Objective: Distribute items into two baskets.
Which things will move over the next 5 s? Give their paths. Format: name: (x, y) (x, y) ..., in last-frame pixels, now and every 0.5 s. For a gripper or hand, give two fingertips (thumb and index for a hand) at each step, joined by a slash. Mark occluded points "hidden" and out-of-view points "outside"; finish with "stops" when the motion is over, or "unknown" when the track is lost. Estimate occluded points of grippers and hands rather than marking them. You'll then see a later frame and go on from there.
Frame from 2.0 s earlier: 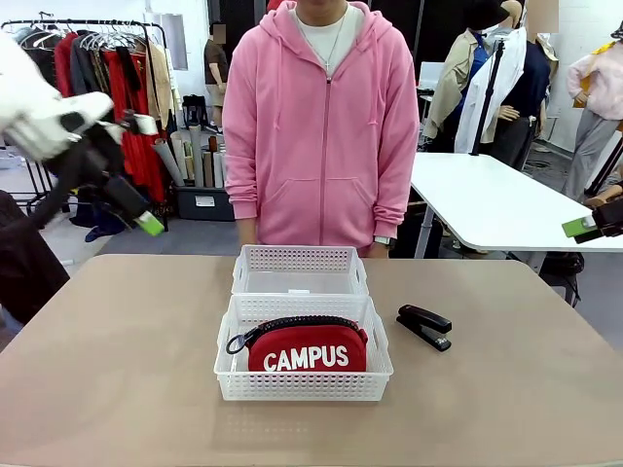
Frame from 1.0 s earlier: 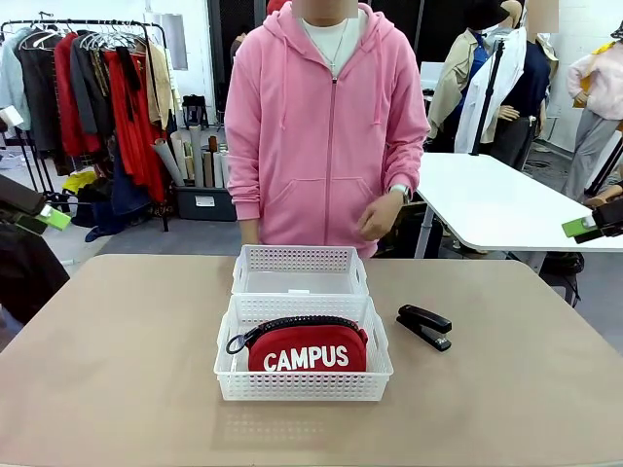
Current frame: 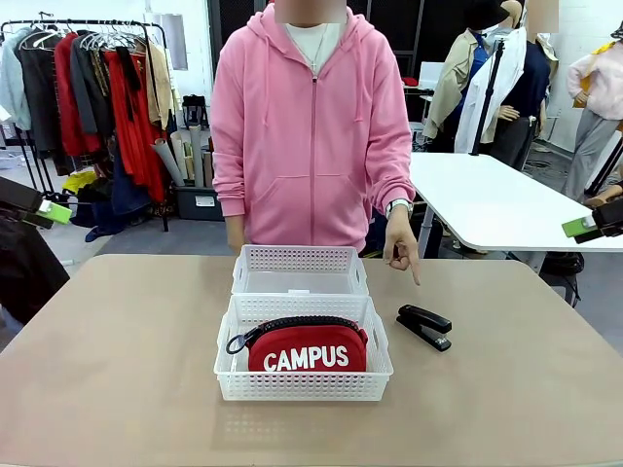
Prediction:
robot's right gripper: (572, 240)/(562, 230) (572, 240)/(562, 230) (572, 240)/(561, 230) (543, 236)/(532, 230) (497, 235)/(482, 238) (478, 254)/(457, 264) (464, 264)/(441, 277) (455, 273)/(429, 285) (444, 287)/(420, 302) (442, 301)/(417, 316) (438, 315)/(414, 330)

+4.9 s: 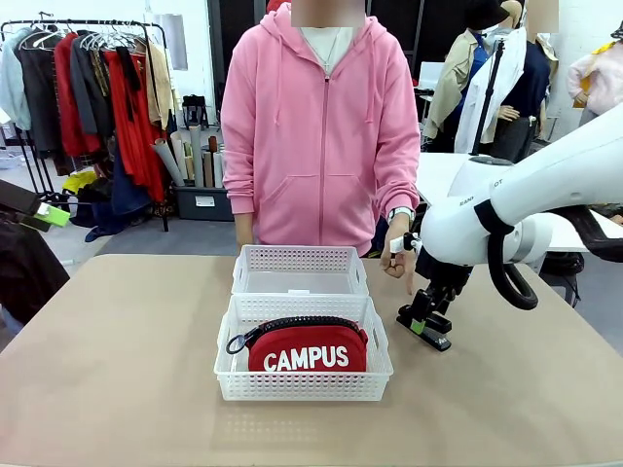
black stapler: (424, 327) (424, 327) (424, 327) (426, 322) (430, 315) (432, 311) (457, 285) (499, 254) (517, 240) stops
hand on the left: (251, 256)/(246, 269) (251, 256)/(246, 269) (252, 256)/(247, 269) (254, 256)/(249, 269) (257, 255)/(252, 268) (258, 255)/(253, 268) (258, 254)/(253, 267) (258, 253)/(253, 266) (267, 250)/(261, 263) (282, 245)/(275, 257) (303, 225)/(299, 236)
hand on the right: (383, 267)/(411, 295) (380, 260)/(401, 277) (375, 264)/(388, 279) (372, 267)/(379, 280) (371, 269)/(378, 281) (371, 269)/(378, 281) (370, 269)/(377, 281) (369, 268)/(376, 281) stops
robot's right gripper: (439, 313)/(414, 328) (441, 320)/(417, 337) (437, 320)/(416, 334) (430, 326)/(421, 332) (427, 329)/(427, 329) (427, 328)/(427, 328) (445, 301)/(445, 301) (498, 278)/(498, 278) (516, 257)/(516, 257) stops

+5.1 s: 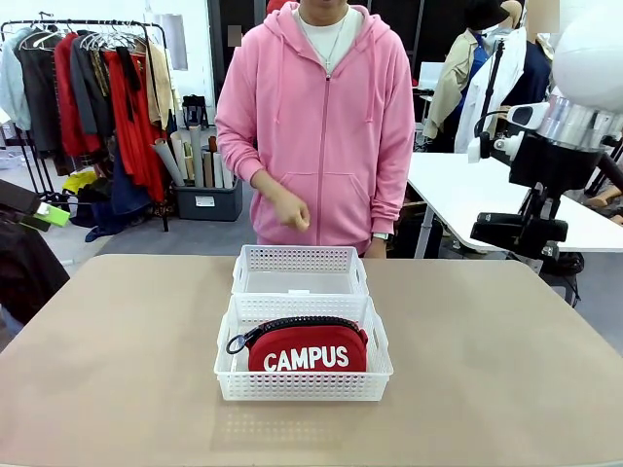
black stapler: (519, 235) (519, 235) (519, 235) (518, 235) (485, 224) (423, 213) (380, 218) (358, 226) (335, 233) (314, 241) (311, 252)
hand on the left: (308, 220)/(304, 231) (309, 212)/(296, 237) (303, 214)/(294, 240) (297, 214)/(289, 241) (296, 214)/(287, 239) (298, 214)/(290, 240) (299, 215)/(290, 240) (302, 216)/(291, 239) (304, 217)/(292, 237) (305, 219)/(293, 236) (301, 220)/(305, 233)
robot's right gripper: (513, 258)/(513, 258) (513, 258)/(513, 258) (513, 258)/(513, 258) (512, 259)/(512, 259) (478, 246)/(478, 246) (421, 234)/(421, 234) (375, 241)/(375, 241) (344, 246)/(344, 246) (329, 255)/(329, 255) (318, 258)/(318, 258) (315, 268)/(315, 268)

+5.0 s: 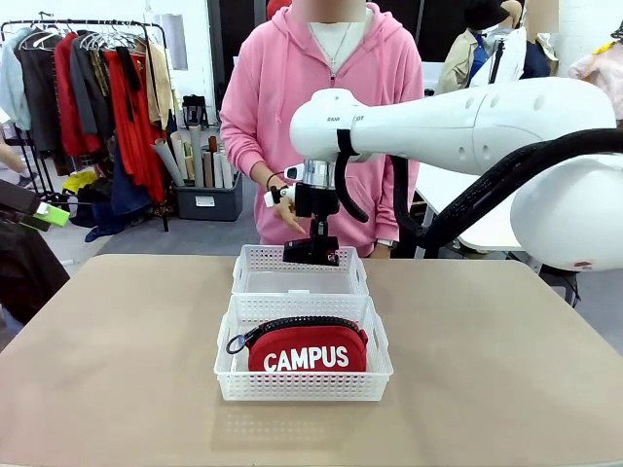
black stapler: (311, 252) (303, 262) (303, 274) (304, 281) (306, 280) (307, 281) stops
hand on the left: (301, 220)/(305, 233) (272, 244)/(266, 257) (264, 248)/(258, 260) (259, 250)/(254, 262) (258, 249)/(253, 262) stops
robot's right gripper: (315, 268)/(315, 268) (307, 278)/(307, 278) (307, 294)/(307, 294) (308, 301)/(308, 301) (309, 298)/(309, 298) (312, 295)/(312, 295) (312, 294)/(311, 298) (312, 287)/(311, 299) (312, 280)/(311, 296) (312, 266)/(311, 283) (315, 249)/(314, 266)

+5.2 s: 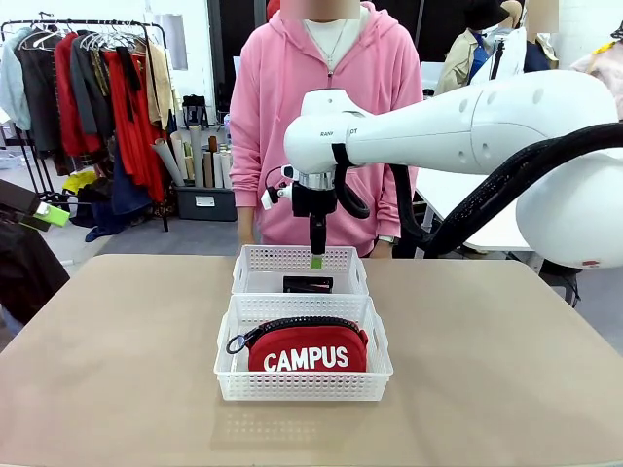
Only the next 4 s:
hand on the left: (254, 250)/(248, 263) (255, 250)/(249, 263) (257, 250)/(251, 263) (258, 250)/(253, 263) (260, 250)/(254, 263) (263, 251)/(257, 263) stops
robot's right gripper: (316, 249)/(315, 267) (316, 252)/(315, 269) (316, 252)/(315, 269) (319, 251)/(317, 267) (370, 238)/(363, 249) (430, 244)/(421, 246) (495, 248)/(489, 243) (553, 257)/(553, 248) (549, 252)/(551, 245)

